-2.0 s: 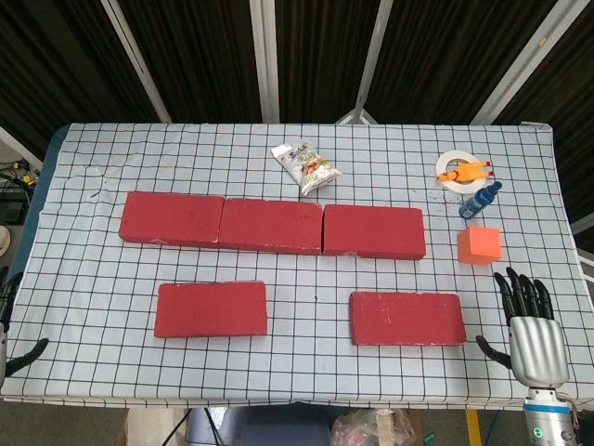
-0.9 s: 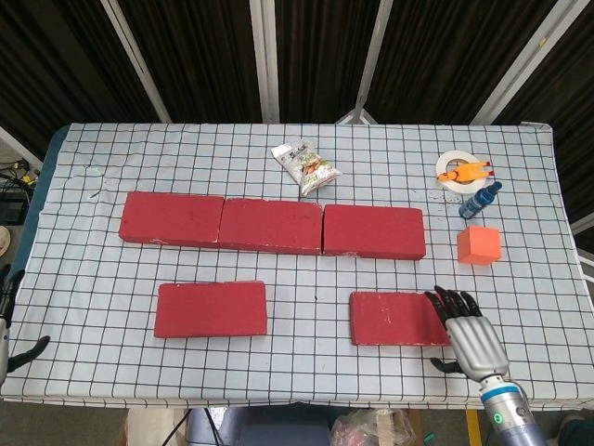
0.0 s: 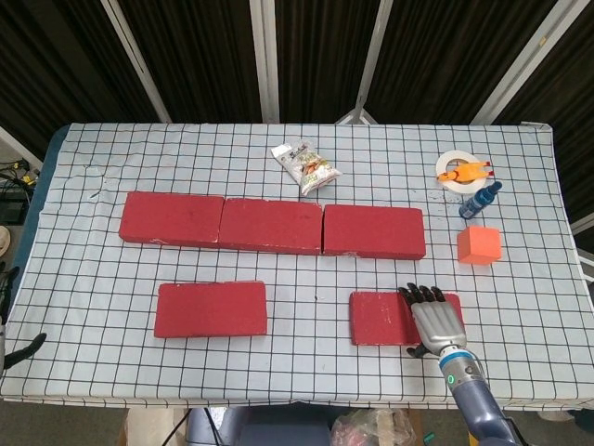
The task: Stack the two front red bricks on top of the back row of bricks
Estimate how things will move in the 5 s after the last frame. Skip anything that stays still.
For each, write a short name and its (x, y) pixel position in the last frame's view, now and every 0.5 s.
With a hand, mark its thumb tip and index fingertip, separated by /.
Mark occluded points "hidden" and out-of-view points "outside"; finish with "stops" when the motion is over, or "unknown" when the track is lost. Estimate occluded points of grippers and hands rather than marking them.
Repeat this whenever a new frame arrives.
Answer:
red brick with white scuffs: (407, 319) (407, 319) (409, 302) (399, 271) (356, 231) (324, 222) (316, 219) (322, 220) stops
left robot hand: (45, 334)/(18, 268) (43, 334)/(15, 267) (42, 334)/(14, 267) (40, 332)/(10, 266) (36, 330)/(4, 264) (30, 328)/(0, 264) (24, 328)/(0, 264) stops
right robot hand: (408, 349)/(400, 289) (408, 347)/(401, 287) (410, 330)/(402, 271) (398, 300)/(392, 239) (354, 258)/(351, 198) (324, 244)/(320, 189) (316, 240)/(312, 186) (321, 240)/(319, 186) (323, 244)/(319, 190) stops

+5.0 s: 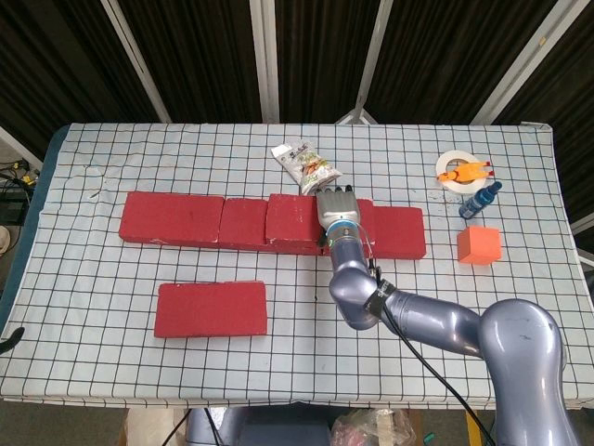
left robot hand: (22, 328)/(0, 264) (22, 328)/(0, 264) (21, 328)/(0, 264) (19, 328)/(0, 264) (19, 328)/(0, 264) (26, 323)/(0, 261) (65, 335)/(48, 268) (101, 339)/(94, 270) (138, 338)/(143, 271) (172, 337)/(183, 272) (192, 338)/(207, 275)
right robot hand: (318, 244)/(316, 191) (318, 244)/(316, 191) (317, 245)/(316, 191) (316, 243)/(316, 190) (316, 246)/(315, 189) (323, 252)/(322, 185) (414, 286)/(418, 215) (469, 333)/(482, 262) (472, 355)/(489, 287) stops

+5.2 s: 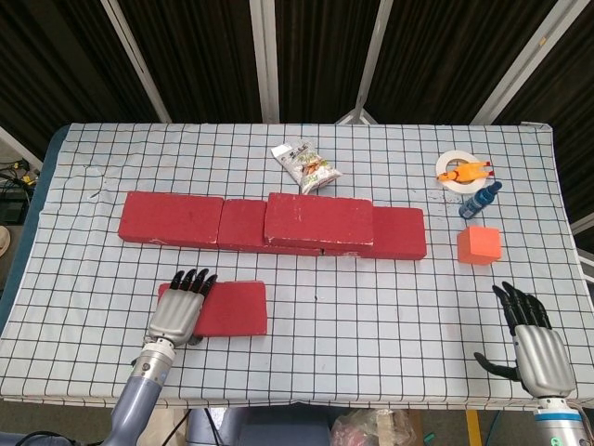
red brick: (211, 309) (211, 309) (203, 299) (184, 269) (171, 232) (181, 216) (187, 207) (193, 206) (202, 209) (207, 211) (209, 213)
left robot hand: (200, 338)/(216, 276) (203, 337)/(218, 276) (196, 329)/(208, 271) (177, 299)/(191, 240) (165, 262)/(179, 204) (170, 244)/(187, 188) (175, 232)/(192, 179) (183, 227)/(200, 178) (191, 229)/(209, 181) (196, 231)/(213, 183) (198, 232)/(216, 185)
right robot hand: (475, 354)/(494, 286) (475, 353)/(495, 285) (474, 353)/(493, 286) (472, 353)/(490, 287) (469, 352)/(487, 287) (473, 348)/(493, 284) (477, 345)/(498, 282) (482, 341)/(507, 279) stops

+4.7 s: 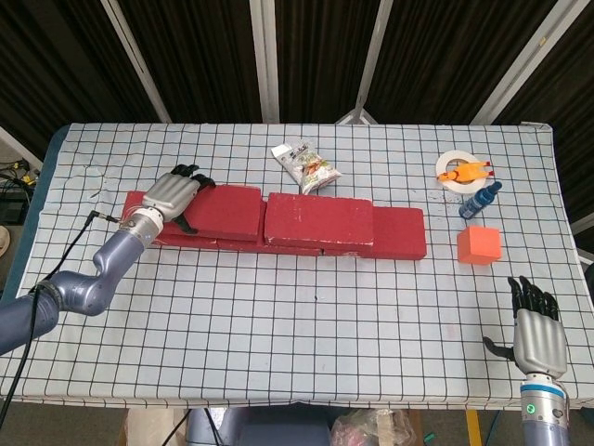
left robot hand: (197, 231)/(214, 184) (199, 232)/(217, 186) (200, 233)/(218, 187) (203, 234)/(220, 188) (204, 235)/(222, 189) (204, 235)/(223, 189) (204, 234)/(221, 188) (205, 235)/(223, 188) (206, 236)/(225, 185) (199, 238)/(220, 182) (177, 240)/(194, 180)

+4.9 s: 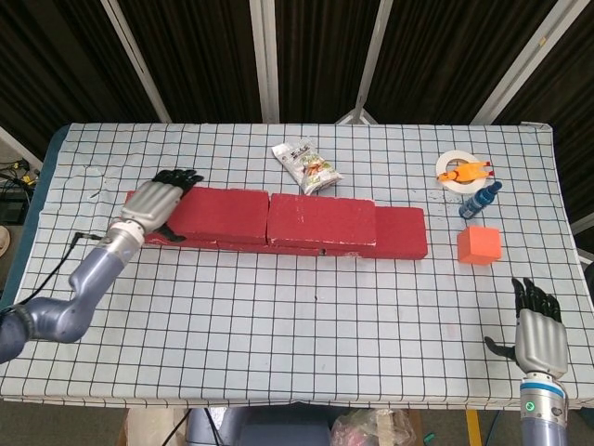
left robot hand: (185, 239)/(202, 177) (148, 247)/(162, 189) (129, 255)/(141, 200) (137, 261)/(151, 207) (144, 262)/(159, 209) (147, 263)/(162, 209) (149, 262)/(163, 209) (149, 262)/(163, 208) (129, 270)/(140, 212) (97, 300)/(96, 238) (91, 326)/(84, 264)
right robot hand: (485, 338)/(513, 280) (484, 339)/(510, 280) (482, 339)/(508, 280) (482, 339)/(508, 280) (482, 339)/(508, 280) (483, 339)/(509, 280) (483, 339)/(509, 280) (484, 339)/(510, 280) (480, 339)/(505, 279) (473, 339)/(495, 277) (471, 339)/(491, 277)

